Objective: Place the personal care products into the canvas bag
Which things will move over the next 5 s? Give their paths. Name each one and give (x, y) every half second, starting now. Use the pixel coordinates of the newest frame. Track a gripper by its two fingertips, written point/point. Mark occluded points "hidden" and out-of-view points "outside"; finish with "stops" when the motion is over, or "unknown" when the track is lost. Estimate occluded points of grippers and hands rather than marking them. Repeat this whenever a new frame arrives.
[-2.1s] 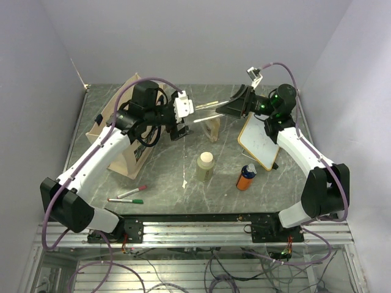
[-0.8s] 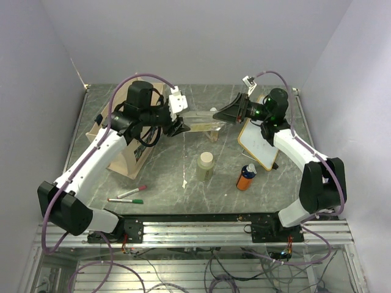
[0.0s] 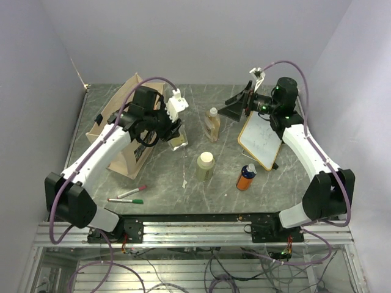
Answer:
clear bottle with yellow label: (176, 135) (178, 146) (185, 151) (185, 151) (185, 151) (185, 151) (185, 151) (185, 151) (184, 150) (183, 148) (182, 146)
robot's left gripper: (175, 126)/(180, 135) (178, 135)/(185, 142) (181, 140)/(192, 149) (180, 127)/(192, 145) (178, 123)/(175, 144) (183, 133)/(175, 151) (190, 136)/(180, 153) (194, 141)/(184, 157) (193, 142)/(184, 156) (183, 143)/(182, 160) (179, 129)/(189, 142)
robot's right gripper: (218, 111)/(225, 102) (226, 119)/(237, 107) (229, 123)/(242, 110) (231, 124)/(243, 111) (231, 127)/(243, 113) (232, 127)/(244, 113) stops

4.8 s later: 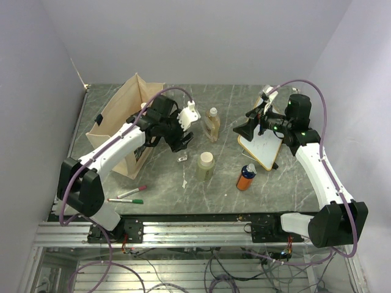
clear bottle with yellow label: (182, 147) (181, 144) (181, 143) (181, 143) (181, 143) (180, 143) (179, 144) (178, 145) (182, 130) (159, 109) (137, 93)
robot's left gripper: (180, 132)/(187, 147) (177, 130)/(189, 141) (177, 130)/(191, 140) (175, 130)/(190, 140) (175, 131)/(191, 141) (173, 132)/(188, 141) (174, 132)/(187, 141) (175, 132)/(187, 142) (177, 114)/(190, 127) (163, 81)/(180, 94) (125, 71)/(146, 79)

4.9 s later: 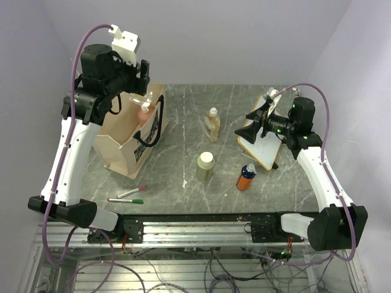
clear bottle with yellow label: (139, 90) (130, 106) (133, 115) (134, 121) (134, 124) (134, 124) (134, 124) (134, 124) (134, 124) hidden hidden
robot's left gripper: (128, 70)/(149, 78) (120, 93)/(139, 99) (130, 105)/(146, 112) (135, 110)/(150, 116) (139, 111)/(153, 118) (139, 112)/(153, 119) (138, 113)/(152, 120) (136, 113)/(152, 120) (134, 112)/(151, 118) (132, 105)/(150, 111) (126, 108)/(144, 115)

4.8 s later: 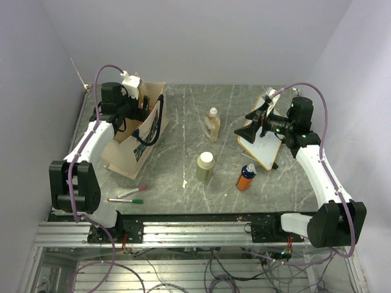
clear bottle with yellow label: hidden hidden hidden hidden hidden (126, 121) (128, 113) (137, 96) (153, 88) (169, 85) (176, 91)
robot's left gripper: (131, 105)/(149, 112) (122, 123)/(140, 132) (128, 139)/(144, 147) (131, 141)/(143, 147) (125, 123)/(139, 131) (121, 108)/(136, 116) (120, 100)/(136, 108) (128, 84)/(145, 94) (154, 78)/(171, 85) (160, 77)/(177, 80) (162, 82)/(178, 83)
robot's right gripper: (235, 130)/(245, 116) (235, 131)/(245, 117) (234, 132)/(243, 118) (233, 131)/(243, 118) (233, 131)/(243, 118) (233, 130)/(242, 117) (232, 128)/(241, 114) (198, 119)/(203, 101) (173, 116)/(179, 99) (167, 110)/(177, 97) (170, 106)/(175, 101)

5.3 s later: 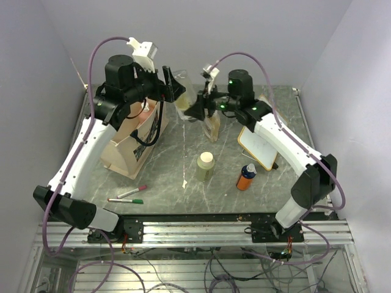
clear bottle with yellow label: (185, 96) (195, 121) (194, 130) (194, 137) (195, 139) (199, 132) (201, 133) (213, 133) (213, 141) (215, 152) (216, 154)
robot's left gripper: (166, 84)/(185, 88) (171, 92)/(182, 113) (181, 118)/(185, 138) (190, 134)/(190, 144) (190, 137)/(191, 146) (194, 128)/(195, 138) (193, 130)/(195, 139) (169, 106)/(180, 125) (139, 94)/(159, 110) (119, 92)/(143, 102) (103, 97)/(128, 104)
robot's right gripper: (185, 111)/(190, 105) (205, 129)/(207, 120) (202, 134)/(203, 125) (197, 137)/(197, 129) (208, 134)/(210, 118) (207, 138)/(209, 123) (207, 133)/(207, 125) (209, 123)/(213, 118) (209, 137)/(213, 130) (211, 152)/(215, 144) (211, 150)/(217, 133)

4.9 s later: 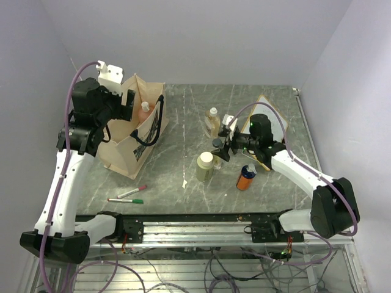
clear bottle with yellow label: (216, 154) (216, 154) (216, 154) (216, 154) (216, 154) (216, 154) (216, 154) (216, 154) (216, 154) (215, 151) (210, 133)
beige canvas bag: (128, 127) (128, 127) (128, 127) (128, 127) (128, 127) (128, 129) (135, 133) (144, 139) (146, 142) (143, 142) (142, 141)
pink bottle with white cap: (145, 115) (145, 115) (145, 115) (145, 115) hidden (141, 117) (145, 122) (155, 128) (160, 131) stops
robot's left gripper: (105, 96)/(130, 103) (110, 103)/(132, 111) (132, 111)/(149, 117) (138, 104)/(155, 111) (150, 114)/(157, 118) (158, 116)/(158, 116) (167, 123)/(167, 123) (180, 131)/(180, 131) (182, 131)/(185, 134) (172, 120)/(185, 133) (137, 103)/(155, 114)
robot's right gripper: (211, 152)/(217, 135) (208, 134)/(215, 115) (192, 137)/(198, 118) (184, 132)/(191, 116) (193, 137)/(200, 120) (212, 147)/(219, 129) (218, 156)/(224, 138) (217, 154)/(222, 139) (214, 154)/(218, 143) (213, 152)/(216, 144) (208, 126)/(212, 117)

